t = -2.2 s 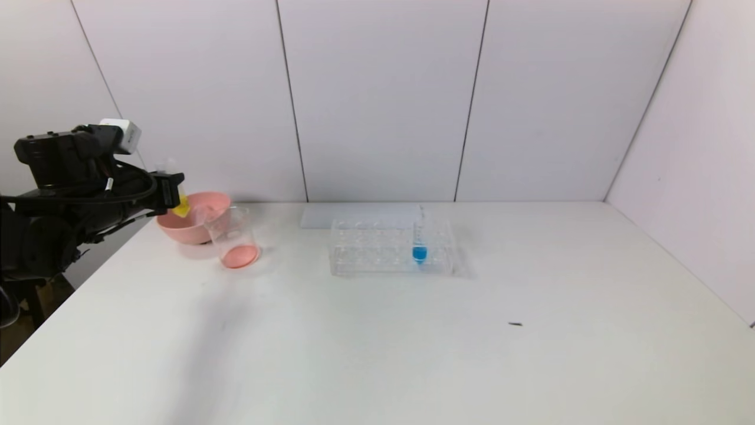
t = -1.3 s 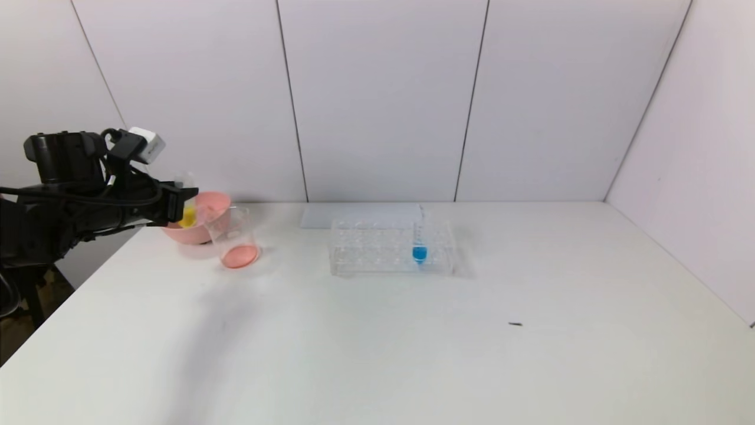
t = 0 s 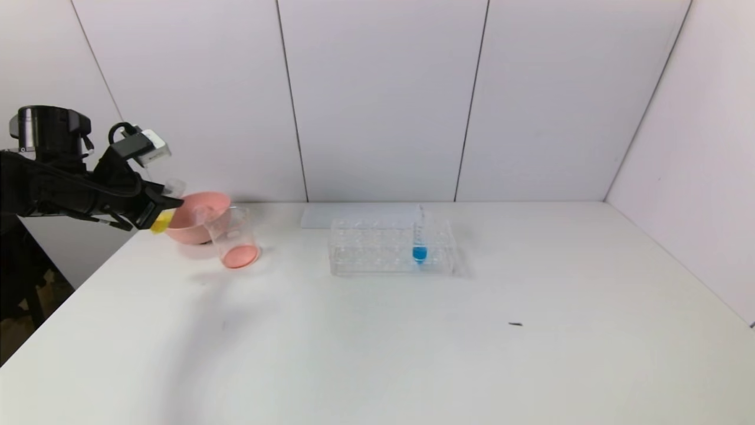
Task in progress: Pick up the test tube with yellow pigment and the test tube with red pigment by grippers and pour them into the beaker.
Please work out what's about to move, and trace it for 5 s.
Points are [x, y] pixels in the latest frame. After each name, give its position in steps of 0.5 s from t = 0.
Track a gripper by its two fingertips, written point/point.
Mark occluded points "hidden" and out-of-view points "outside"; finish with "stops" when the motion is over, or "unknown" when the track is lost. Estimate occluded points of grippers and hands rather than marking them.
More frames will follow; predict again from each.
robot's left gripper: [170, 194]/[178, 201] [172, 194]/[178, 202] [169, 198]/[174, 207] [170, 194]/[174, 203] [171, 196]/[175, 205] [168, 198]/[170, 208] [167, 203]/[168, 213] [167, 205]/[168, 214] [175, 205]/[176, 215] [185, 207]/[185, 217] [187, 208]/[187, 218]

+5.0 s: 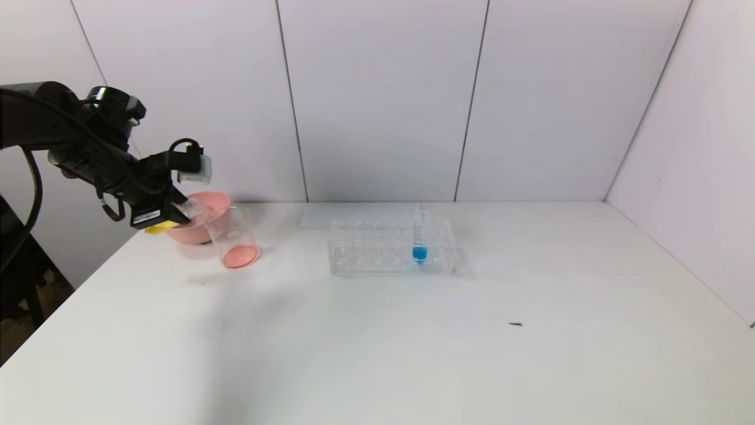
test tube with yellow pigment: [175, 216] [176, 217] [175, 216] [177, 216] [178, 214] [179, 213] [181, 211] [185, 209] stops

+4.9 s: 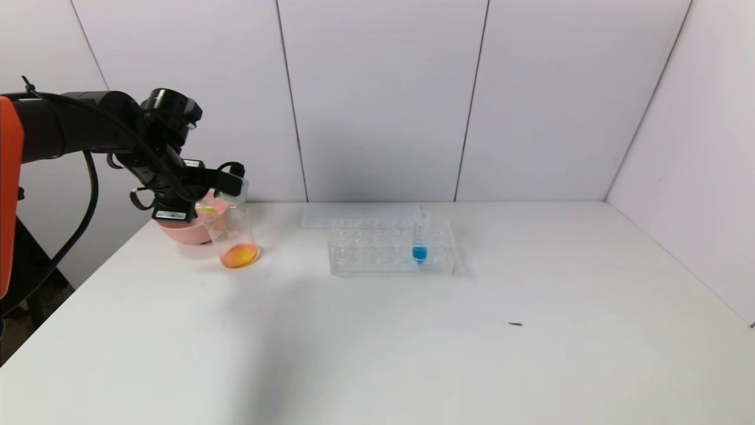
test tube with yellow pigment: [189, 207] [189, 205] [189, 204] [190, 203] [190, 203] [190, 203] [190, 203] [189, 202] [185, 203] [181, 198] [177, 191]

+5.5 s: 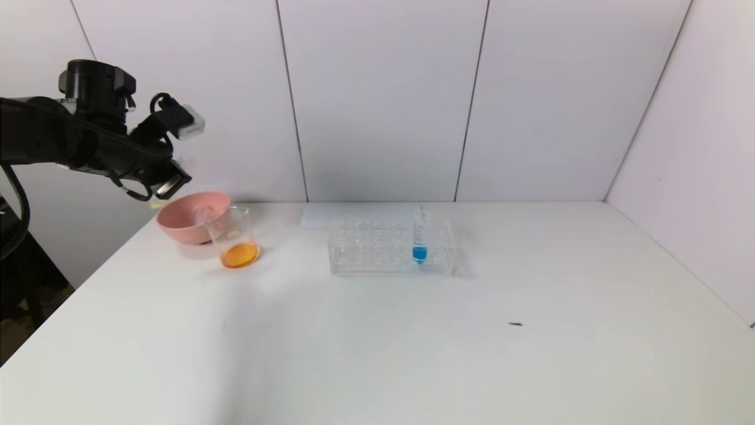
test tube with yellow pigment: [172, 184] [176, 176] [181, 164] [187, 163] [191, 167] [190, 166] [185, 175] [192, 189] [195, 195] [197, 197] [200, 204]
robot's left gripper: [178, 171]/[186, 179] [177, 162]/[187, 168] [178, 144]/[190, 147] [180, 153]/[192, 154] [184, 156]/[195, 155] [179, 154]/[190, 154] [174, 164]/[185, 163] [182, 181]/[192, 180] [185, 187]/[195, 186] [189, 190]/[199, 190] [191, 195]/[202, 194]

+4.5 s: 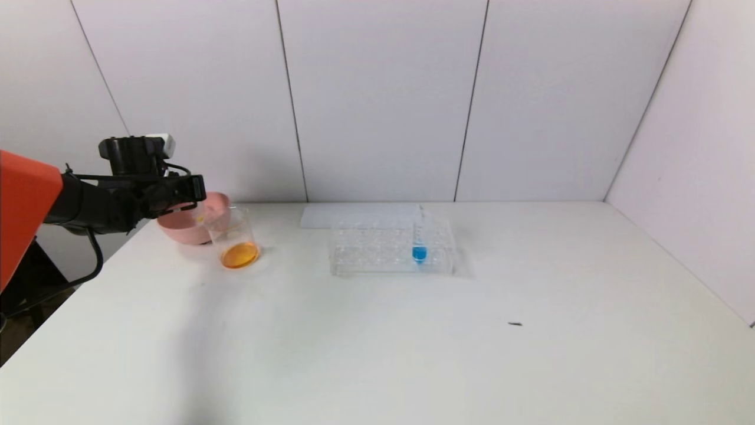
test tube with yellow pigment: [197, 197] [201, 204] [205, 209] stops
robot's left gripper: [189, 191]/[199, 190] [190, 195]/[202, 194] [178, 195]/[214, 192] [173, 190]/[217, 188] [167, 180]/[213, 178] [147, 158]/[202, 158] [96, 139]/[164, 141] outside/[91, 143] outside outside outside

